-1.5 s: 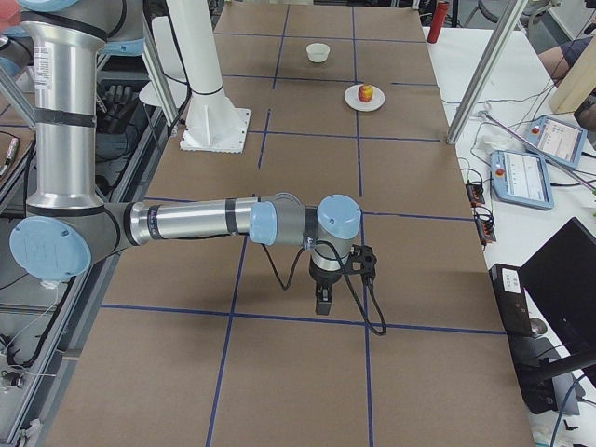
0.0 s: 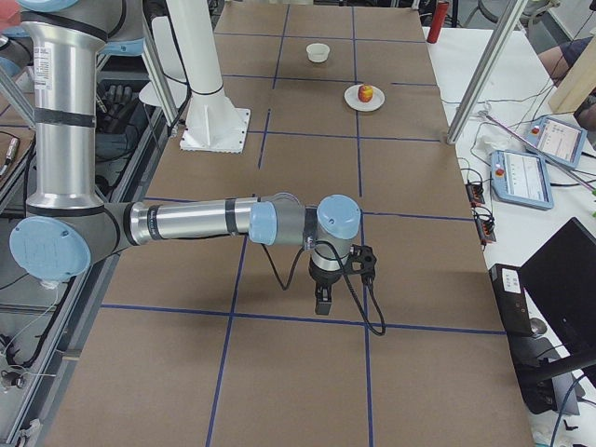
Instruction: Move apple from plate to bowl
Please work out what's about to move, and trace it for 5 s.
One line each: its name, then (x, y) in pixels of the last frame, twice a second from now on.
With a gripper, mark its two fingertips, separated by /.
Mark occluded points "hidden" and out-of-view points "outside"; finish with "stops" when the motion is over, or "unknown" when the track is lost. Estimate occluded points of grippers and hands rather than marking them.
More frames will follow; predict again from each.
red-yellow apple: (365, 93) (365, 93) (365, 93) (365, 93) (365, 93) (365, 93) (366, 85) (367, 78) (363, 69) (345, 57) (326, 46)
robot's left gripper: (340, 8)/(340, 16) (345, 49)/(346, 56) (348, 73)/(350, 82) (357, 83)/(361, 93) (359, 87)/(365, 97) (358, 94)/(363, 103) (357, 97)/(361, 105) (361, 82)/(365, 89) (338, 54)/(339, 60) (316, 43)/(315, 48) (316, 48)/(315, 53)

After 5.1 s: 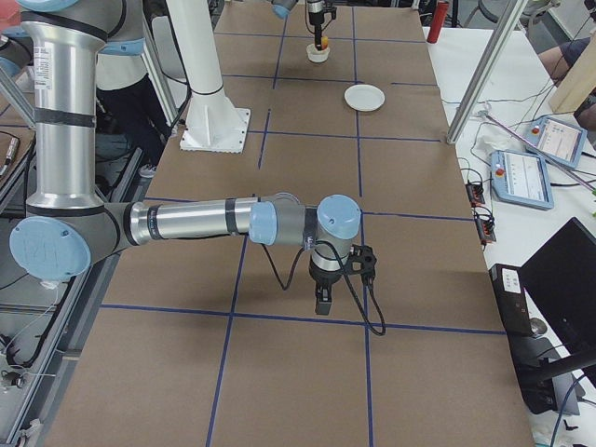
robot's left gripper: (316, 49)/(316, 54) (315, 52)/(315, 57) (315, 51)/(314, 58) (312, 39)/(311, 45) (317, 14)/(315, 21) outside outside outside outside stops

